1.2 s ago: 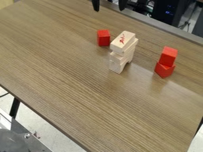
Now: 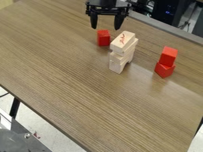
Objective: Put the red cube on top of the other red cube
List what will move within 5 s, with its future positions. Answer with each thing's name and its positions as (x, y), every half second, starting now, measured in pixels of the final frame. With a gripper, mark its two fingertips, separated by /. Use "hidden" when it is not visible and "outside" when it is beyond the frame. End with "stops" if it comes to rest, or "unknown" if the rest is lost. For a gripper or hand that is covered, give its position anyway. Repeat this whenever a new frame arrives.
red cube: (103, 38) (103, 38) (101, 38) (98, 28) (109, 15) (128, 13) (143, 20) (159, 33) (168, 39) (172, 41) (173, 43)
black robot gripper: (94, 29)/(116, 30) (93, 33)/(115, 35) (90, 38)/(108, 40) (89, 29)/(105, 30) (99, 16)/(117, 17) (118, 14)/(137, 16) (133, 21)/(152, 24) (149, 33)/(167, 39) (158, 39)/(177, 44) (162, 41)/(180, 46) (163, 43)/(182, 48)

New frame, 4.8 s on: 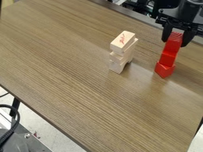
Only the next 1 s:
red cube: (174, 42) (173, 45) (170, 46)
black robot gripper: (164, 42)/(182, 47) (163, 44)/(182, 50) (160, 46)/(179, 51)

